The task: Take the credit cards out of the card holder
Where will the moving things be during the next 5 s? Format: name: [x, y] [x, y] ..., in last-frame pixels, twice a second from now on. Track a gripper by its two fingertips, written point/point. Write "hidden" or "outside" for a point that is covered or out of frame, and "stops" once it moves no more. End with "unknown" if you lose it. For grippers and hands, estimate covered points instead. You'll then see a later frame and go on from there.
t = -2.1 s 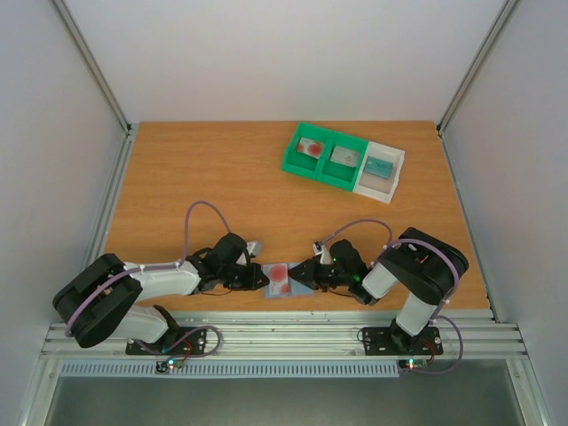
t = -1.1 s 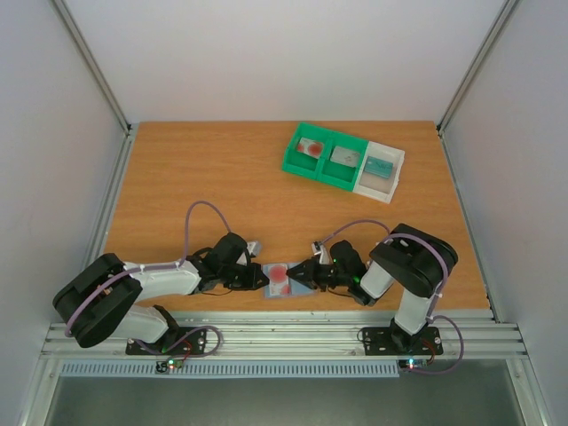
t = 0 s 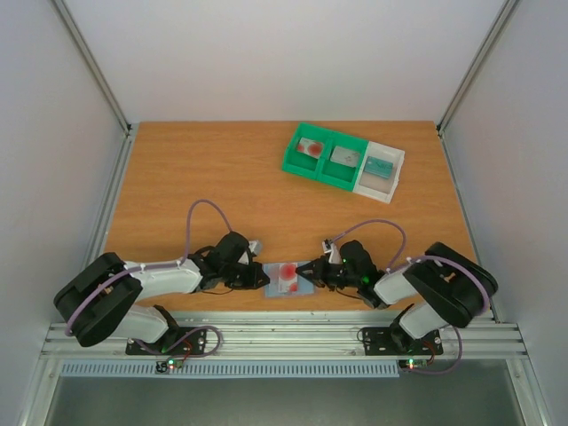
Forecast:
white card with red circles: [288, 278] [291, 265] [288, 259] [287, 264] [284, 277] [278, 292] [277, 294] [277, 288] [284, 262] [296, 219] [308, 177]
robot's left gripper: [266, 280]/[268, 280] [266, 265]/[277, 263] [277, 253]/[284, 251] [283, 250]/[283, 250] [283, 265]/[283, 265] [279, 280]/[279, 280] [279, 281]/[279, 281] [278, 277]/[279, 281] [257, 250]/[275, 265] [243, 248]/[269, 257] [238, 254]/[265, 260]
robot's right gripper: [297, 270]/[297, 270] [302, 256]/[302, 256] [299, 252]/[299, 252] [299, 253]/[302, 254] [302, 256]/[307, 253] [297, 276]/[301, 272] [294, 283]/[297, 280] [293, 286]/[294, 286] [298, 260]/[298, 260] [311, 211]/[312, 211] [318, 173]/[318, 173]

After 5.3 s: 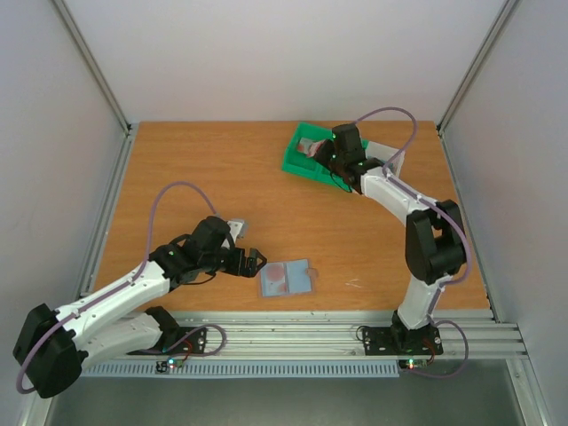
robot's left gripper: [238, 255]/[265, 261] [241, 258]/[267, 263] [241, 257]/[267, 262] [241, 259]/[267, 263] [240, 263]/[265, 266] [247, 267]/[268, 268] [252, 269]/[269, 267] [257, 273]/[270, 270] stops
robot's right gripper: [322, 152]/[322, 152] [316, 141]/[317, 141] [312, 145]/[312, 145] [313, 140]/[316, 143] [315, 143]/[319, 146] [315, 152]/[320, 156] [309, 199]/[315, 201] [293, 254]/[299, 255] [283, 274]/[288, 274] stops

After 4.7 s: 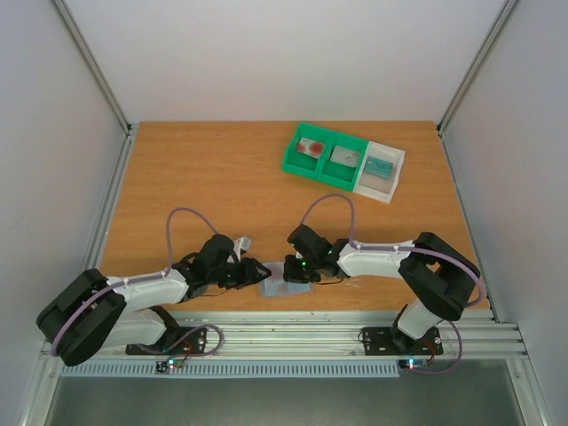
robot's left gripper: [262, 276]/[271, 273] [262, 274]/[270, 271] [263, 276]/[272, 273] [265, 273]/[275, 270] [257, 272]/[268, 270] [256, 276]/[268, 273] [261, 275]/[263, 275] [268, 272]/[268, 272] [272, 270]/[276, 269] [265, 271]/[274, 270] [255, 269]/[264, 266]

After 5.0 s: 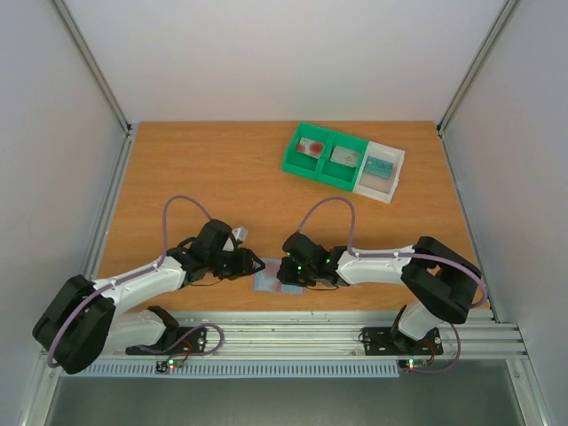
robot's left gripper: [254, 269]/[264, 266] [256, 271]/[268, 268] [258, 273]/[267, 271] [258, 270]/[268, 268] [261, 268]/[270, 266] [266, 270]/[274, 267] [273, 270]/[279, 266] [281, 276]/[287, 273] [298, 277]/[305, 274] [299, 282]/[307, 280] [299, 281]/[308, 280]
robot's right gripper: [278, 275]/[284, 276] [281, 275]/[281, 275] [281, 275]/[281, 275] [280, 275]/[281, 275] [281, 275]/[281, 275] [281, 275]/[281, 275] [285, 276]/[290, 277] [293, 275]/[298, 276] [322, 263]/[330, 264] [322, 261]/[330, 262] [315, 257]/[323, 258]

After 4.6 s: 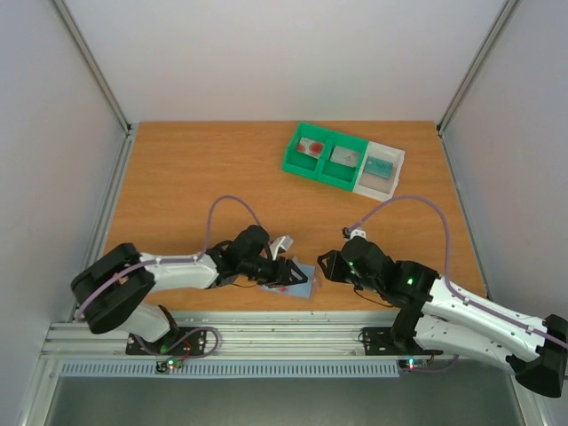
robot's left gripper: [297, 281]/[307, 279] [295, 280]/[306, 279] [258, 261]/[270, 258] [252, 271]/[263, 267] [254, 271]/[264, 267] [261, 272]/[271, 268] [265, 274]/[275, 269] [271, 276]/[280, 272] [275, 279]/[284, 275] [280, 278]/[288, 274] [292, 274]/[301, 271]
robot's right gripper: [319, 259]/[328, 260] [314, 256]/[323, 258] [297, 265]/[307, 267] [280, 265]/[290, 266] [285, 270]/[290, 271] [286, 271]/[287, 271] [286, 271]/[287, 271] [286, 271]/[286, 271] [285, 272]/[290, 273] [289, 270]/[294, 271] [304, 265]/[310, 267]

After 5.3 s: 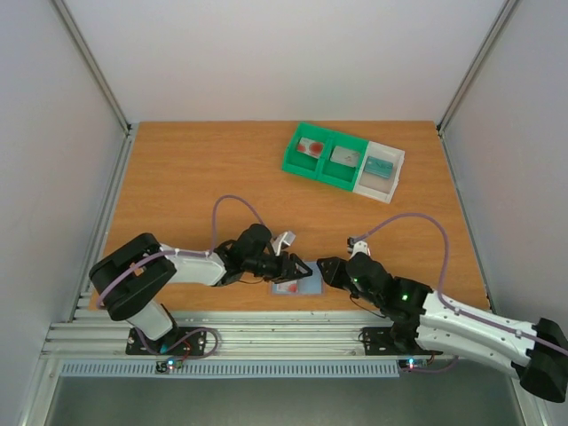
white card with red circles: [288, 278] [288, 278] [288, 278] [288, 278] [287, 278] [287, 277] [287, 277] [287, 277] [288, 276] [294, 274] [309, 272]
robot's left gripper: [303, 276]/[312, 273] [309, 276]/[318, 274] [308, 269]/[318, 267] [275, 261]/[275, 261] [272, 270]/[273, 270] [272, 275]/[273, 275] [272, 274]/[273, 274] [270, 274]/[272, 274] [270, 274]/[271, 274] [270, 274]/[272, 274] [267, 273]/[277, 271]
robot's right gripper: [319, 261]/[325, 263] [328, 261]/[335, 263] [320, 263]/[327, 264] [297, 271]/[302, 271] [293, 275]/[299, 275] [295, 276]/[297, 276] [296, 273]/[297, 273] [295, 273]/[301, 274] [294, 269]/[294, 269] [302, 268]/[303, 268] [317, 262]/[317, 262]

